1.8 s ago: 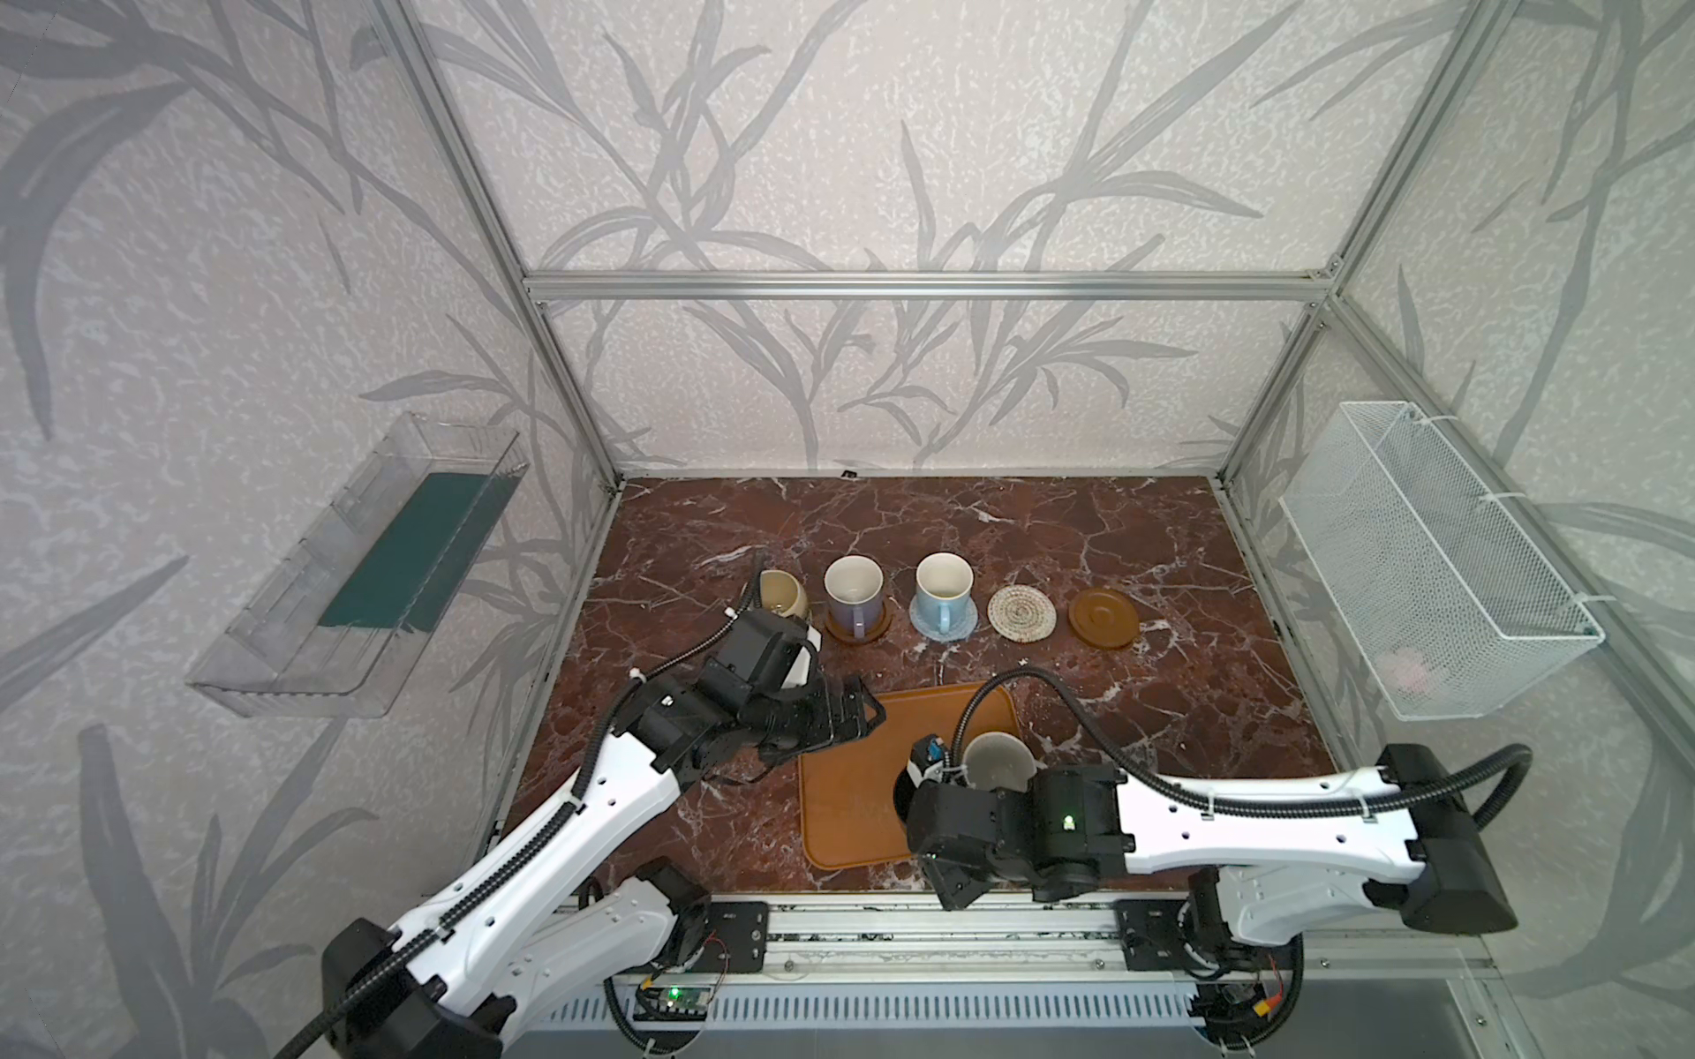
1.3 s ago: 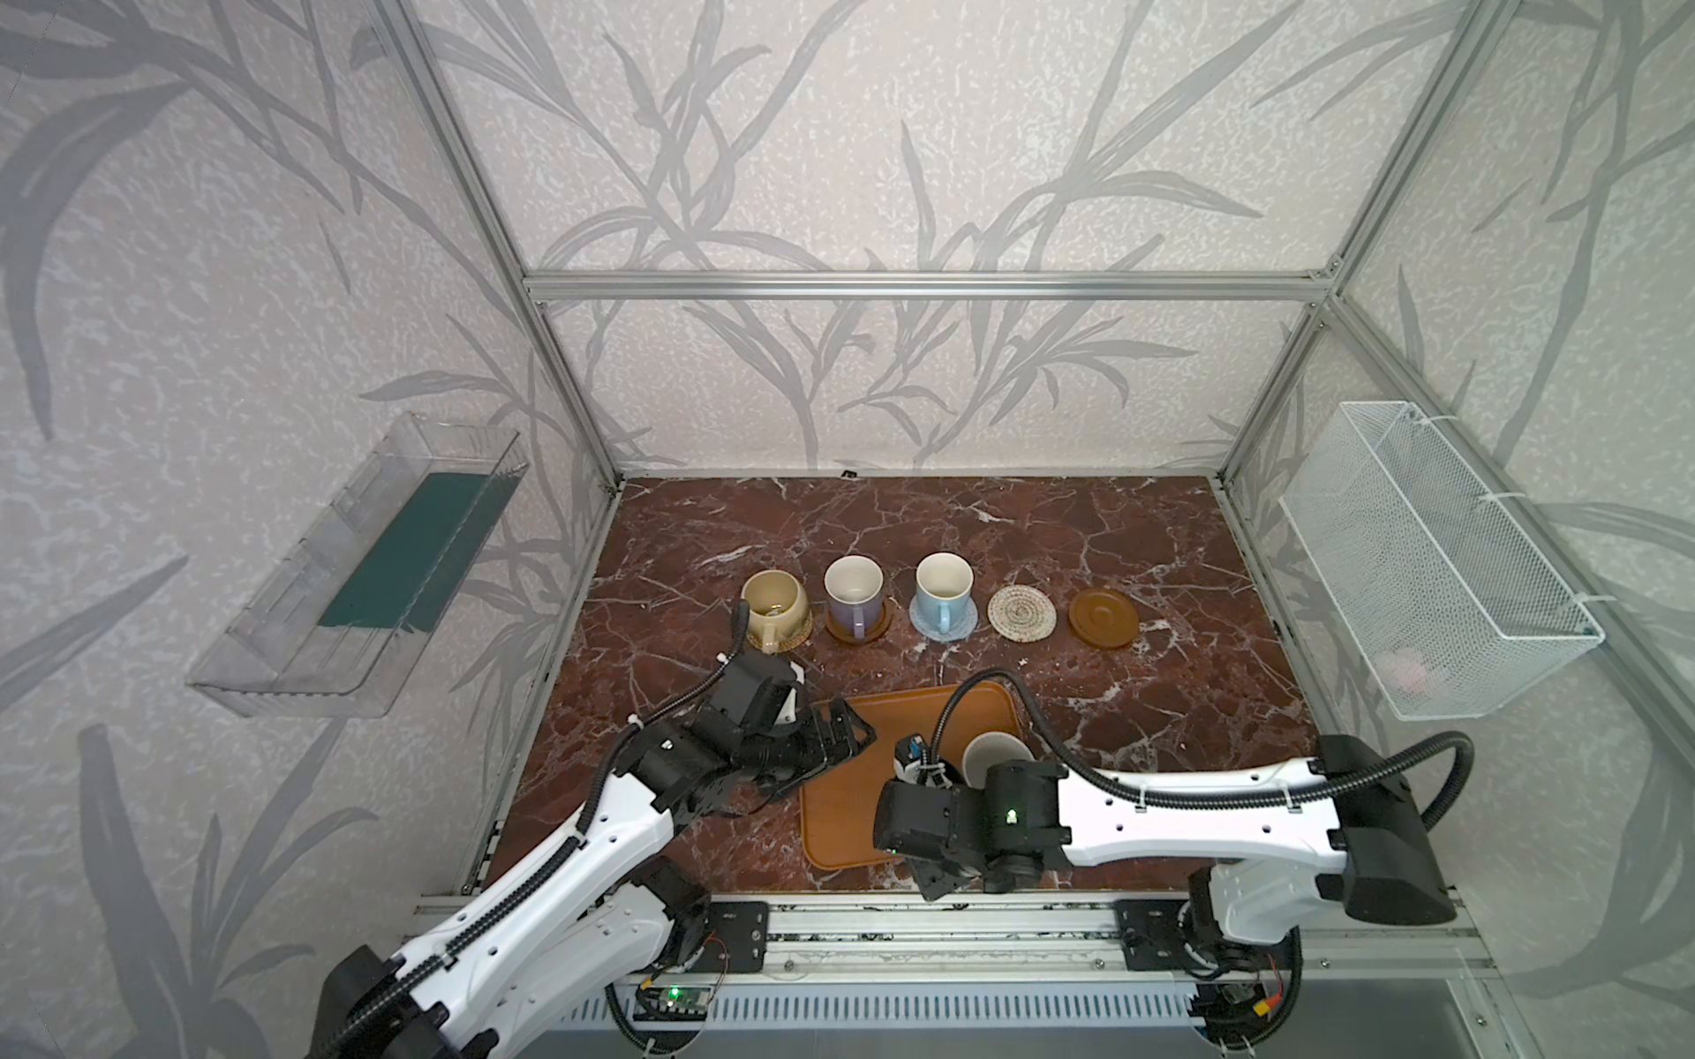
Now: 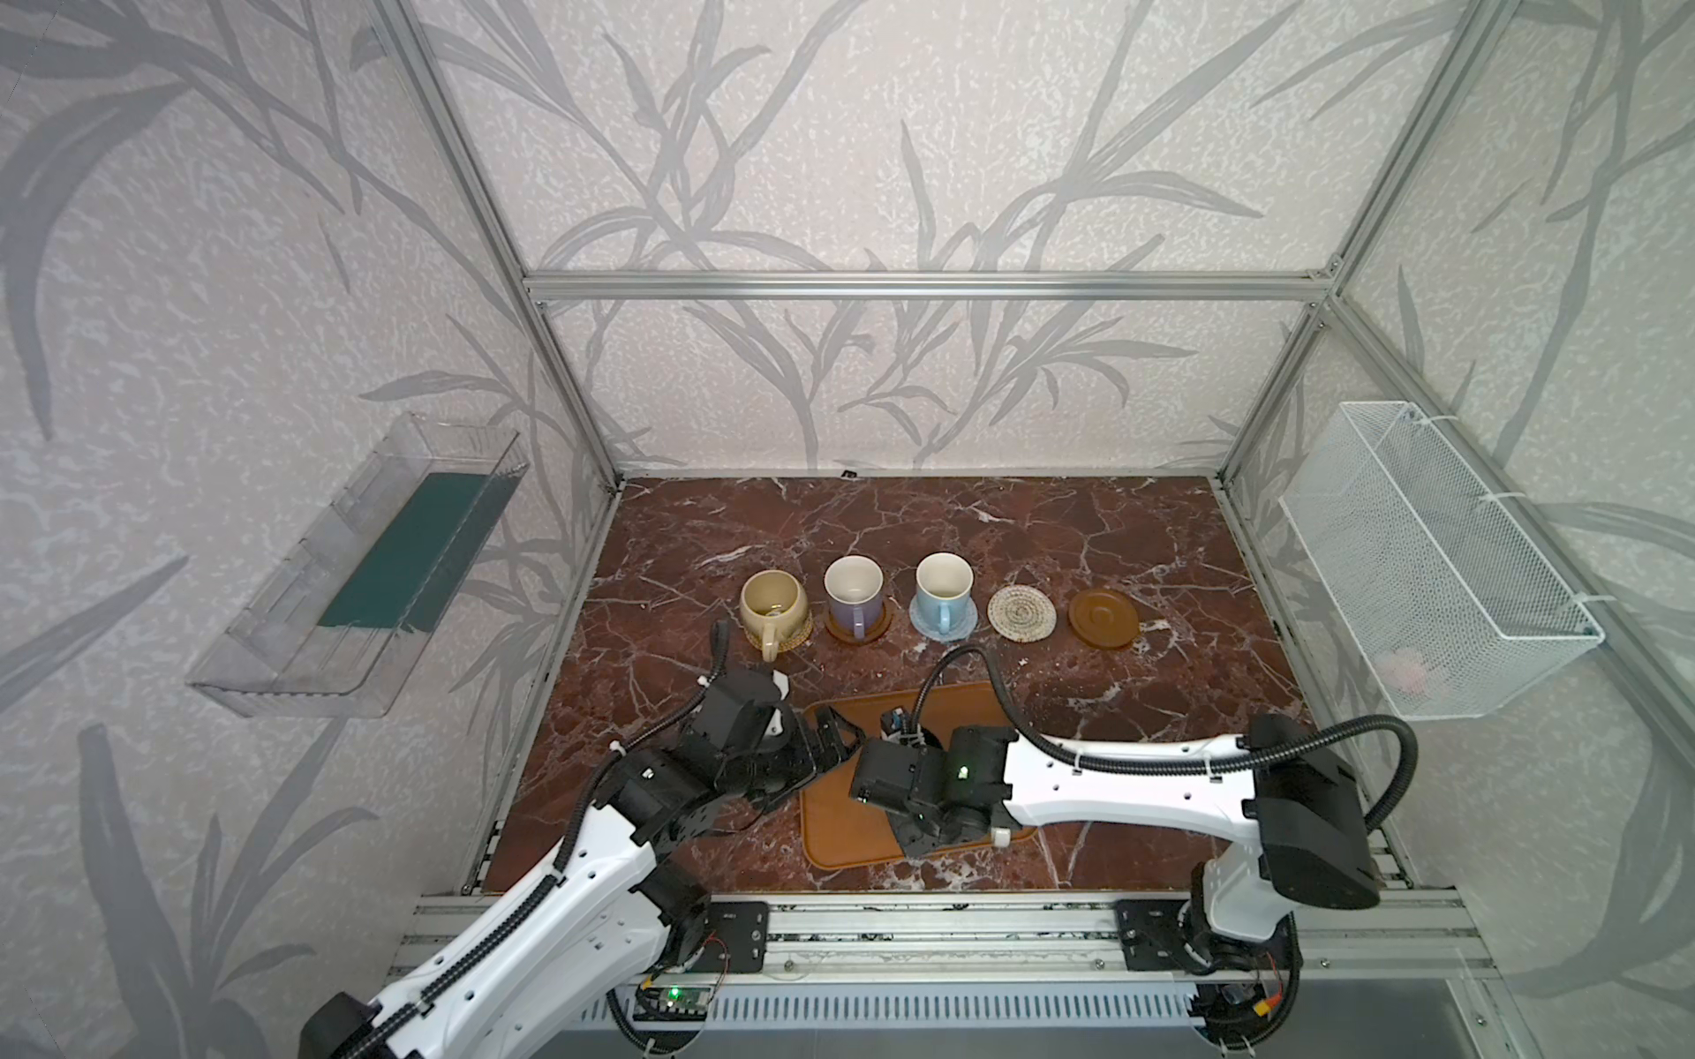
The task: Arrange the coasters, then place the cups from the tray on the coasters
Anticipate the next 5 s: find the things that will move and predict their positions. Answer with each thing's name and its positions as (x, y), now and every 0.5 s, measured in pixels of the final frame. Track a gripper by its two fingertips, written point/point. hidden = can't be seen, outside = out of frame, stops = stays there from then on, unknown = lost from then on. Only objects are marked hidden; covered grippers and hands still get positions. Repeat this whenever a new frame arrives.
black mug: hidden hidden hidden hidden (908, 693) (984, 622) (1024, 601) (1038, 588) (1027, 576) (1026, 582) (1030, 590)
robot's left gripper: (811, 772)/(863, 737) (808, 767)/(859, 731) (806, 764)/(856, 728) (804, 758)/(852, 721) (829, 690)/(870, 658) (885, 599)/(929, 576) (911, 565)/(963, 547) (938, 568)/(996, 552) (943, 571)/(1000, 551) (942, 578)/(999, 557) (937, 591)/(992, 570)
robot's right gripper: (911, 822)/(931, 812) (908, 812)/(921, 806) (907, 810)/(919, 804) (905, 800)/(916, 794) (916, 750)/(927, 745) (992, 665)/(1003, 664) (1044, 635)/(1055, 636) (1038, 623)/(1049, 623) (1027, 610)/(1037, 609) (1026, 617)/(1036, 616) (1017, 627)/(1048, 625)

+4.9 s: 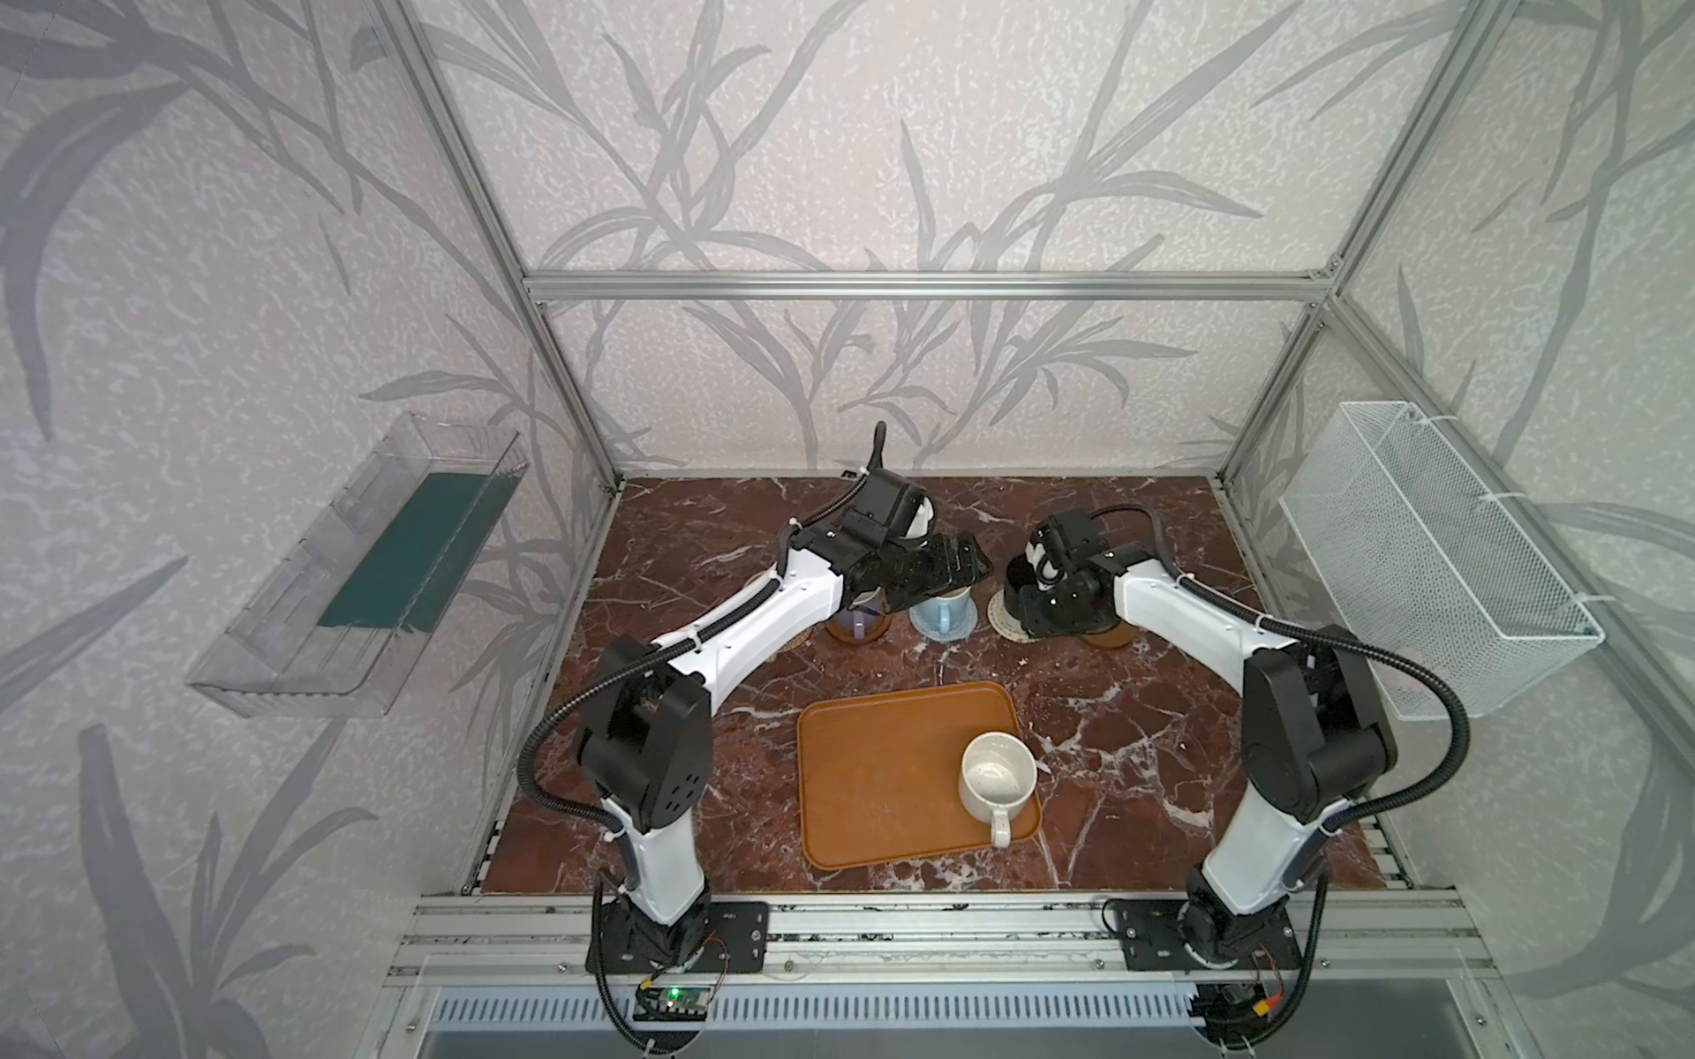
white speckled mug: (996, 781) (996, 781) (996, 781) (996, 781) (996, 781) (996, 781) (996, 781) (997, 778) (999, 756) (1013, 707) (1064, 633)
robot's left gripper: (938, 590)/(994, 570) (928, 600)/(982, 577) (921, 625)/(972, 604) (898, 698)/(950, 676) (900, 746)/(953, 723) (901, 749)/(952, 722) (907, 748)/(956, 720) (912, 744)/(959, 716) (908, 735)/(954, 704) (917, 689)/(961, 654) (952, 617)/(999, 583)
robot's right gripper: (1021, 625)/(1043, 624) (1015, 609)/(1078, 606) (1034, 700)/(1098, 688) (1010, 828)/(1073, 797) (984, 834)/(1039, 808) (999, 830)/(1033, 816) (1008, 828)/(1030, 819) (1012, 825)/(1025, 819) (1018, 812)/(1031, 807) (1021, 757)/(1034, 754) (1069, 676)/(1083, 676)

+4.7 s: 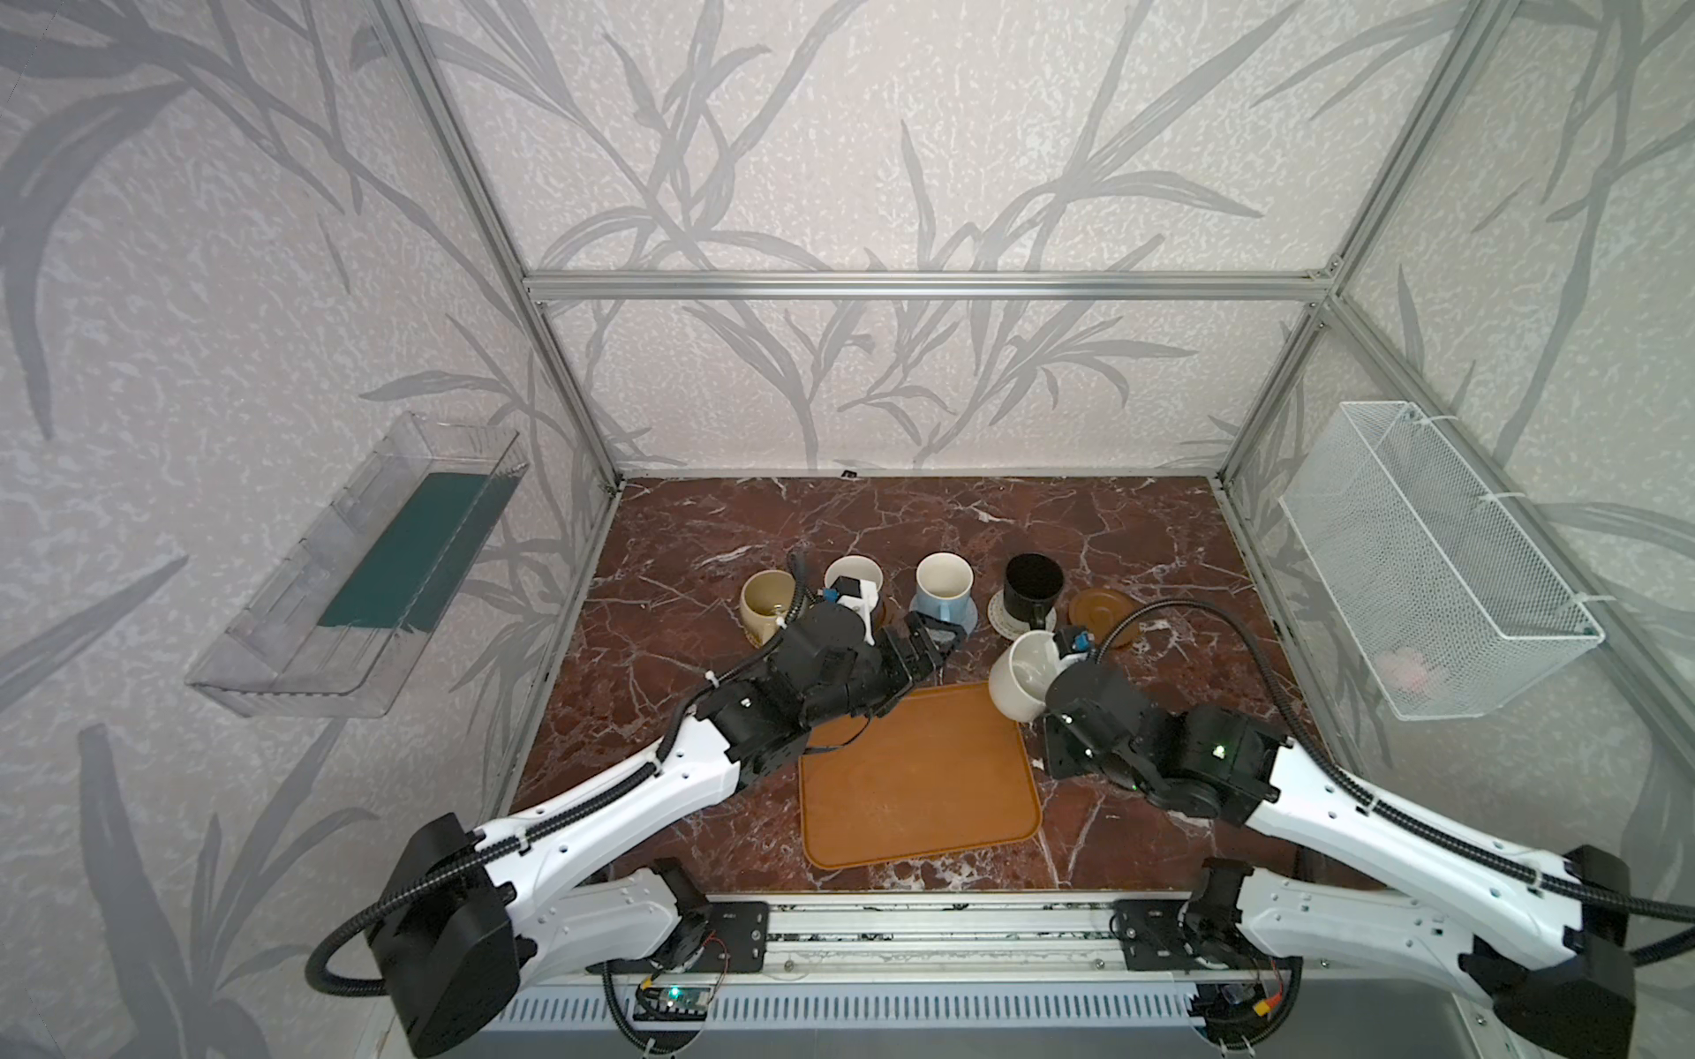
white speckled mug: (1028, 678) (1089, 604) (1106, 579) (1110, 572) (1110, 578) (1106, 586) (1106, 591) stops
robot's left gripper: (921, 669)/(963, 633) (979, 590)/(1032, 559) (1032, 563)/(1093, 542) (1045, 568)/(1106, 551) (1039, 575)/(1100, 556) (1034, 574)/(1095, 555) (1031, 583)/(1091, 564) (1030, 585)/(1089, 565) (1027, 590)/(1086, 570) (1005, 578)/(1067, 560) (821, 595)/(887, 595)
robot's right gripper: (1037, 724)/(1050, 722) (1087, 646)/(1101, 648) (1111, 613)/(1123, 616) (1109, 603)/(1121, 605) (1107, 598)/(1119, 599) (1104, 610)/(1116, 610) (1106, 620)/(1118, 620) (1107, 631)/(1120, 632) (1109, 631)/(1123, 631) (1107, 624)/(1143, 627) (1123, 629)/(1196, 635)

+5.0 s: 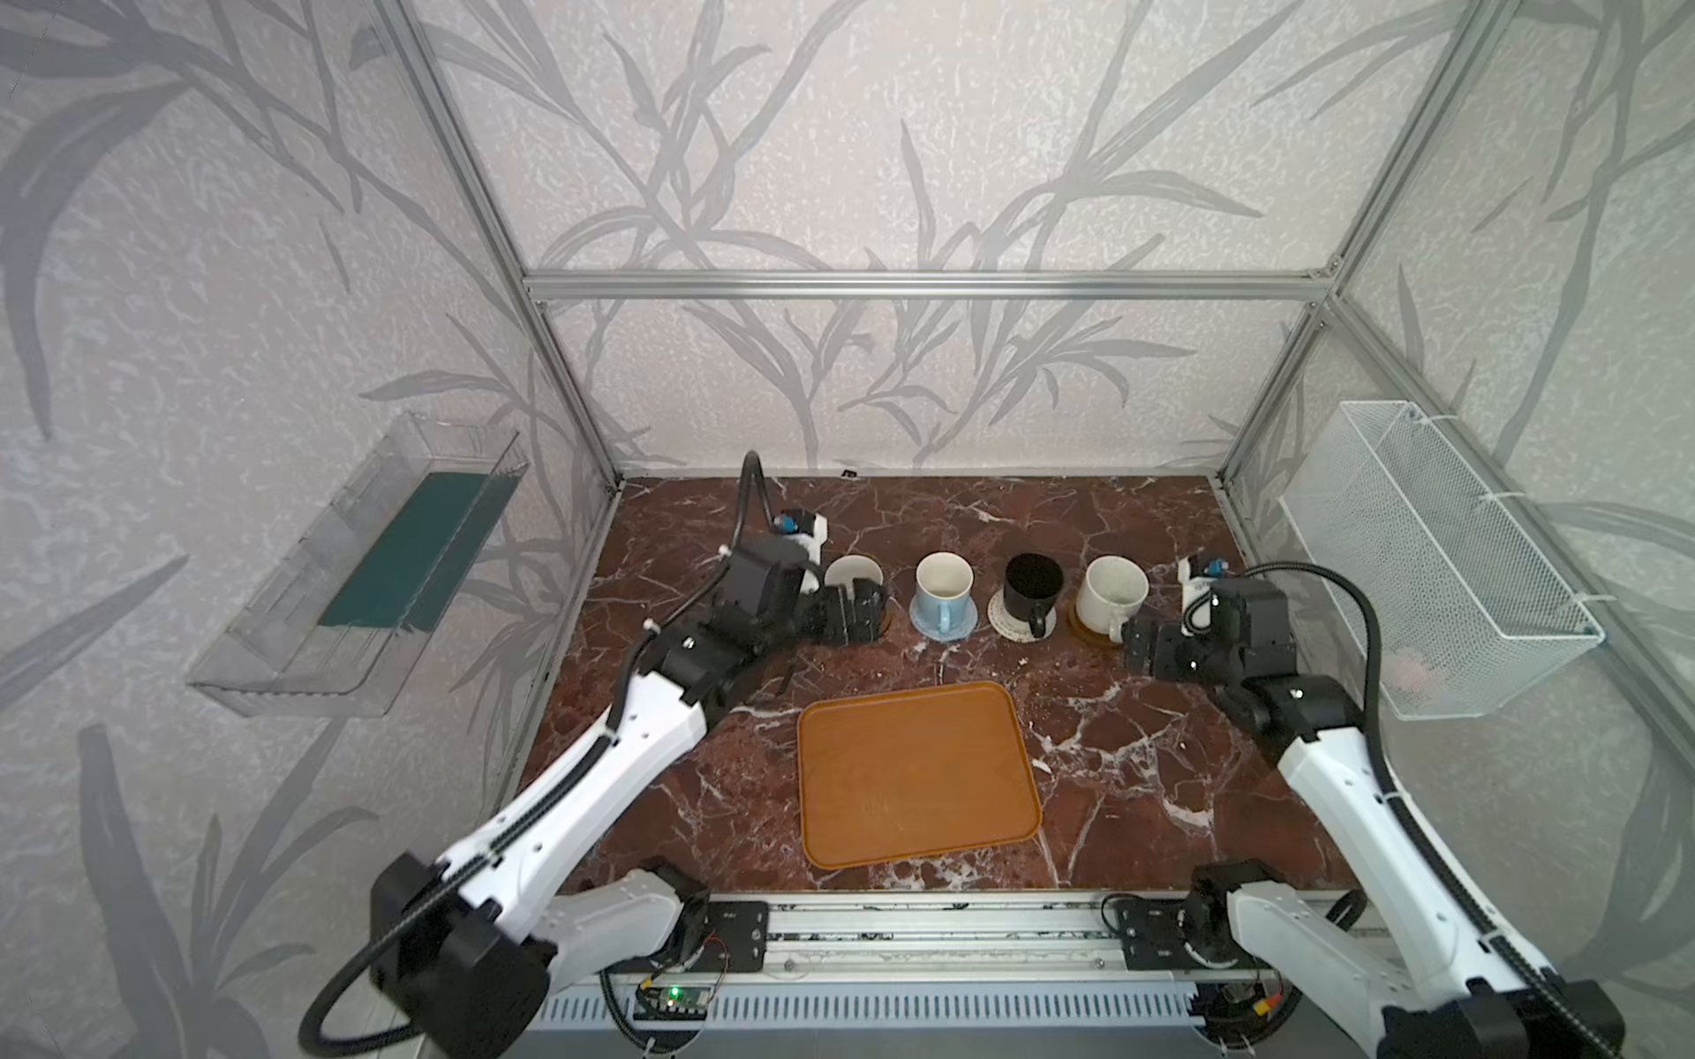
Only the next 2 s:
robot's left gripper: (821, 595)/(887, 595) (691, 617)/(764, 616) (658, 637)/(725, 629) (660, 622)/(726, 612) (661, 621)/(727, 611)
robot's right gripper: (1124, 629)/(1196, 635) (1114, 656)/(1183, 658) (1122, 635)/(1189, 642) (1111, 619)/(1174, 622) (1088, 619)/(1150, 613)

